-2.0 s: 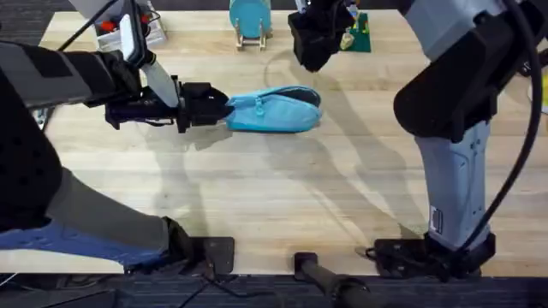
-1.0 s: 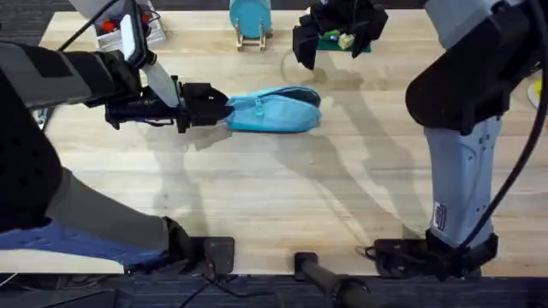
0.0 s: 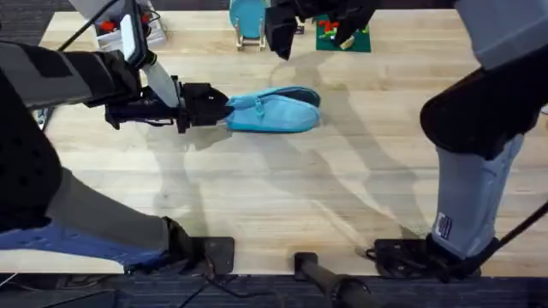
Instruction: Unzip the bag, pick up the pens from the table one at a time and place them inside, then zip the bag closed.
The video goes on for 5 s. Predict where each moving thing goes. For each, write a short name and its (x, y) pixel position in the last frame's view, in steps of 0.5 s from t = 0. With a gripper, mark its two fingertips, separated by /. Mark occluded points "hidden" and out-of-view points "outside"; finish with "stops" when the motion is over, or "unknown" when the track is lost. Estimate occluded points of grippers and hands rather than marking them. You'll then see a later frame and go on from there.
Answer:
robot's right gripper: (290, 53)/(335, 43) (303, 71)/(351, 60) (291, 105)/(339, 90) (283, 122)/(330, 109) (248, 128)/(293, 119) (241, 119)/(287, 112) (244, 123)/(287, 116) (239, 114)/(281, 107) (238, 113)/(278, 106) (244, 108)/(278, 102) (261, 104)/(263, 104)

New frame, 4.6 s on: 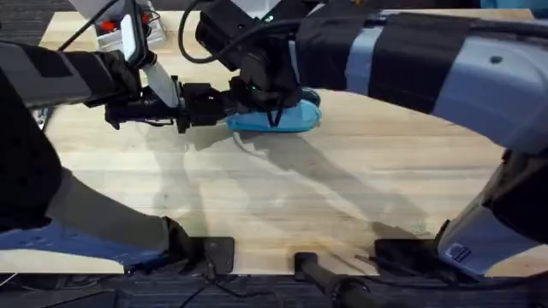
robot's right gripper: (247, 107)/(276, 102) (262, 104)/(262, 104) (262, 105)/(262, 105) (263, 104)/(263, 104) (269, 103)/(269, 103) (272, 98)/(273, 98) (280, 97)/(280, 97) (302, 100)/(302, 100) (313, 100)/(313, 100) (320, 100)/(320, 100) (327, 101)/(327, 101)

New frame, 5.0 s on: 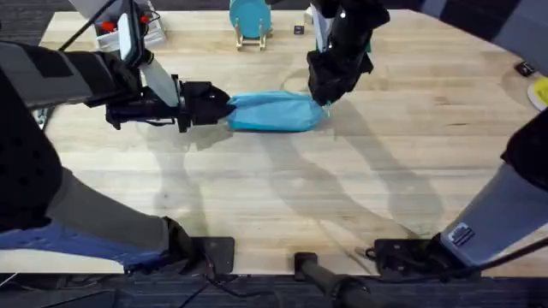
robot's left gripper: (233, 103)/(233, 103) (234, 102)/(234, 102) (236, 103)/(236, 103) (236, 103)/(236, 103) (233, 104)/(233, 104) (233, 104)/(233, 104) (233, 105)/(233, 105) (233, 105)/(233, 105) (233, 105)/(233, 105) (233, 105)/(233, 105) (228, 89)/(239, 118)
robot's right gripper: (327, 101)/(327, 101) (335, 107)/(335, 107) (338, 108)/(338, 108) (342, 112)/(342, 112) (377, 112)/(377, 112) (377, 111)/(377, 111) (379, 98)/(379, 98) (396, 80)/(397, 80) (403, 104)/(465, 95) stops

